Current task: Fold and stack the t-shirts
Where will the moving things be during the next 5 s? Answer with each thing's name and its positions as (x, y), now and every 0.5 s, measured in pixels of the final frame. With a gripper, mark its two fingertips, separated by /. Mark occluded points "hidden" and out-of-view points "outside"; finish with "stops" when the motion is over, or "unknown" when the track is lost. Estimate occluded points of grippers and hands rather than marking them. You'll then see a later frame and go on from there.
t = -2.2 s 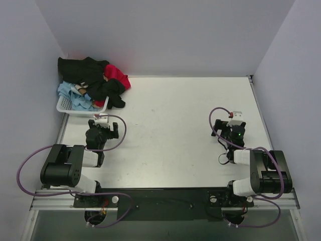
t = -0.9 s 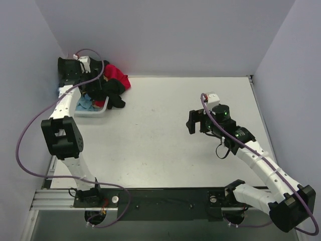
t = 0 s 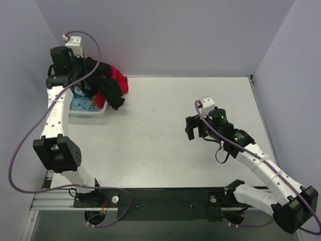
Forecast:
black printed t-shirt: (95, 81) (101, 97) (117, 103) (140, 115) (193, 136) stops
robot's left gripper: (85, 68)/(85, 68) (88, 69)/(88, 70) (116, 80)/(116, 81) (114, 80)/(126, 89) (139, 125)/(144, 139) (166, 140)/(165, 154) (176, 145)/(176, 145) (152, 131)/(152, 131) (163, 143)/(163, 152) (171, 149)/(170, 157) (165, 136)/(163, 145)
robot's right gripper: (186, 129)/(202, 121) (145, 123)/(156, 109) (116, 107)/(125, 99) (161, 106)/(161, 106) (211, 121)/(212, 121) (220, 127)/(232, 131) (224, 141)/(235, 148) (222, 145)/(229, 149) (226, 159)/(231, 165) (226, 157)/(228, 159) (226, 147)/(226, 147)

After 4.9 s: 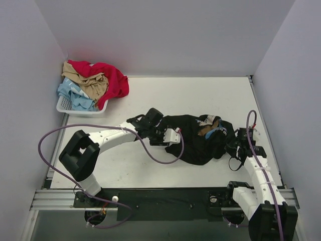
black printed t-shirt: (196, 137) (195, 137) (195, 137) (197, 135) (196, 139) (185, 151) (177, 142) (169, 118) (169, 116) stops
robot's left gripper: (164, 135)/(163, 144) (177, 147)/(173, 154) (171, 147)/(167, 154) (167, 146)/(167, 146) (131, 92)/(131, 92) (99, 89)/(99, 89) (125, 62)/(125, 62) (141, 81)/(149, 92) (153, 134)/(155, 147) (160, 133)/(161, 142) (132, 121)/(132, 121)
robot's right gripper: (226, 150)/(226, 150) (222, 139)/(222, 139) (227, 129)/(227, 129) (235, 124)/(235, 124) (283, 110)/(283, 110) (308, 99)/(308, 99) (242, 90)/(242, 90) (220, 108)/(231, 108) (193, 114)/(200, 109) (195, 108)/(195, 108) (214, 99)/(214, 99)

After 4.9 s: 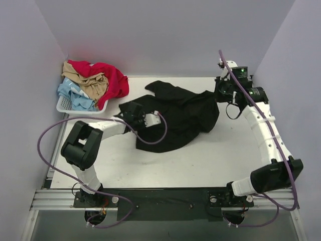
black printed t-shirt: (172, 116) (167, 119) (167, 119) (167, 117) (168, 114) (177, 109) (157, 131) (164, 93) (169, 83) (171, 116) (172, 123)
robot's left gripper: (138, 124)/(138, 124) (121, 115)/(123, 120) (126, 131)/(126, 138) (127, 137)/(127, 142) (119, 127)/(119, 127) (86, 81)/(86, 81) (76, 73)/(76, 73) (100, 42)/(100, 42) (105, 65)/(105, 65) (113, 127)/(113, 127) (113, 127)/(113, 127)
robot's right gripper: (213, 96)/(213, 96) (212, 108)/(213, 108) (213, 117)/(222, 119) (209, 142)/(216, 145) (211, 135)/(211, 135) (245, 97)/(245, 97) (247, 97)/(247, 97) (230, 47)/(230, 47) (227, 85)/(227, 85) (205, 153)/(206, 154) (188, 138)/(191, 138)

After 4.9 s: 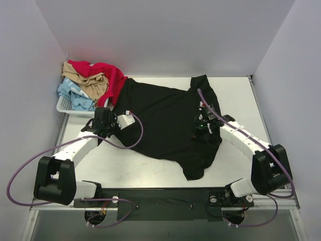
black printed t-shirt: (172, 123) (172, 123) (168, 122) (165, 120) (165, 119) (165, 119) (166, 112) (184, 132) (175, 135) (178, 71) (189, 85)
robot's left gripper: (113, 127)/(113, 127) (114, 130)/(114, 130) (114, 130)/(114, 130) (115, 127)/(115, 127) (116, 127)/(116, 127) (116, 126)/(116, 126) (110, 123)/(110, 123) (91, 105)/(91, 105) (112, 74)/(112, 74) (107, 16)/(107, 16) (116, 74)/(116, 74)
robot's right gripper: (191, 139)/(192, 139) (212, 147)/(221, 151) (208, 146)/(208, 146) (181, 116)/(181, 116) (183, 125)/(191, 124) (201, 159)/(208, 161) (213, 137)/(213, 137) (268, 136)/(268, 136) (252, 78)/(252, 78) (274, 31)/(274, 31) (253, 102)/(253, 102)

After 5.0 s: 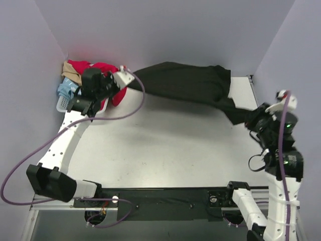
black printed t-shirt: (190, 86) (176, 126) (176, 122) (176, 116) (176, 115) (176, 115) (176, 114) (176, 114) (174, 117) (174, 117) (173, 123)
robot's left gripper: (117, 82)/(117, 82) (113, 147)/(113, 147) (117, 128)/(117, 128) (120, 116)/(120, 116) (120, 115)/(120, 115) (117, 106)/(122, 111) (122, 120)/(124, 127) (122, 126)/(122, 126) (120, 135)/(120, 135) (120, 136)/(120, 136) (116, 141)/(116, 141)
robot's right gripper: (247, 110)/(247, 110) (209, 169)/(209, 169) (214, 142)/(214, 142) (215, 121)/(215, 121) (215, 115)/(215, 115) (208, 108)/(216, 107) (218, 130)/(226, 132) (221, 145)/(221, 146) (225, 142)/(230, 145) (221, 147)/(226, 151) (224, 151)/(224, 151)

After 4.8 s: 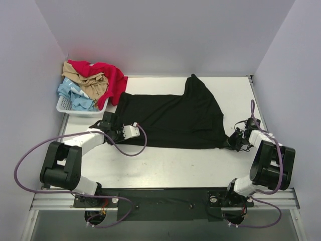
black printed t-shirt: (173, 118) (172, 129) (172, 137) (172, 140) stops
robot's left gripper: (118, 138)/(118, 138) (115, 148)/(115, 148) (114, 152)/(112, 167) (122, 128)/(125, 140) (130, 125)/(134, 136) (128, 125)/(133, 136) stops
robot's right gripper: (222, 147)/(222, 147) (227, 153)/(227, 153) (231, 165)/(238, 169) (220, 142)/(225, 144) (213, 148)/(215, 149) (213, 148)/(218, 149) (207, 145)/(213, 148) (208, 148)/(211, 150) (211, 150)/(211, 150) (210, 144)/(210, 144) (194, 134)/(194, 134)

